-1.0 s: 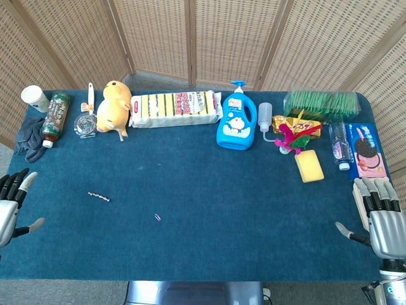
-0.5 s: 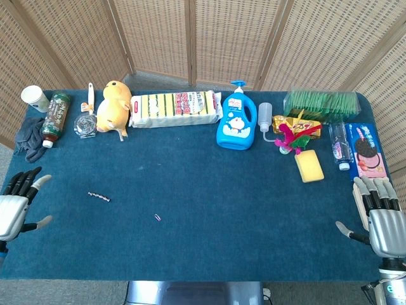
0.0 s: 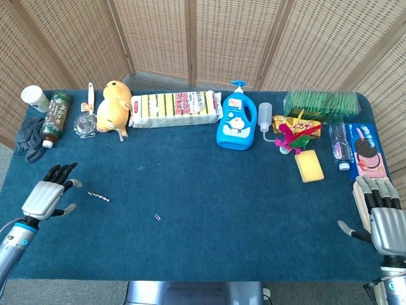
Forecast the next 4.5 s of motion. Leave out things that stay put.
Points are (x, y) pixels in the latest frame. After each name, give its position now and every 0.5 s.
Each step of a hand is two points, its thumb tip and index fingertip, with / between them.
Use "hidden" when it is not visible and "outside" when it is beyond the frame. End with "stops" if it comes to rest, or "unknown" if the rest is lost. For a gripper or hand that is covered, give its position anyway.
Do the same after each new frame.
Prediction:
small silver beaded rod: (99, 196) (99, 196) (99, 196) (99, 196) (99, 196) (99, 196) (99, 196) (103, 195) (106, 193) (114, 193)
left robot hand: (75, 205)/(81, 186) (77, 200)/(82, 187) (83, 198)/(86, 189) (89, 198)/(92, 189) (92, 196)/(94, 189) (92, 196)/(94, 191) (94, 195)/(94, 191) (96, 194)/(96, 190) (99, 191)/(100, 187) (108, 191)/(110, 188)
right robot hand: (338, 221)/(357, 177) (336, 221)/(353, 177) (336, 221)/(354, 177) (337, 222)/(355, 177) (339, 222)/(357, 177) (340, 221)/(359, 177) (343, 221)/(362, 176) stops

